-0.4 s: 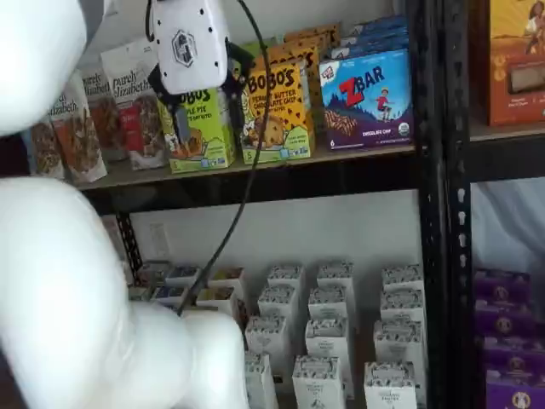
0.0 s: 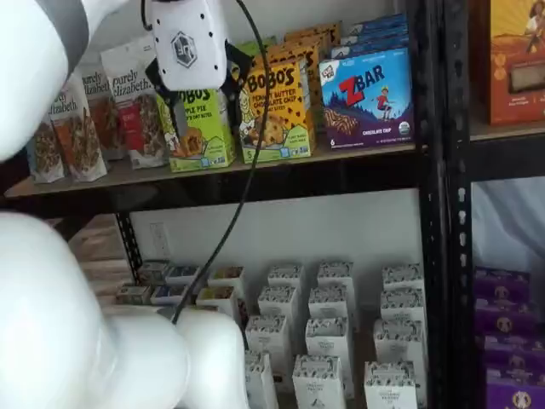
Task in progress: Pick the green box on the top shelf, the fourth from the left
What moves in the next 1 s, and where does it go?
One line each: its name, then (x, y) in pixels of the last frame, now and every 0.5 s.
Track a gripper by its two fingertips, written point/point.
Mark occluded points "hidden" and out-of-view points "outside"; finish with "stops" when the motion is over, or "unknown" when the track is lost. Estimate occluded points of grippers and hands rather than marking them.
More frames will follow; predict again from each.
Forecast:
white gripper with black fingers: (181, 139)/(236, 132) (181, 135)/(235, 128) (175, 123)/(227, 118)

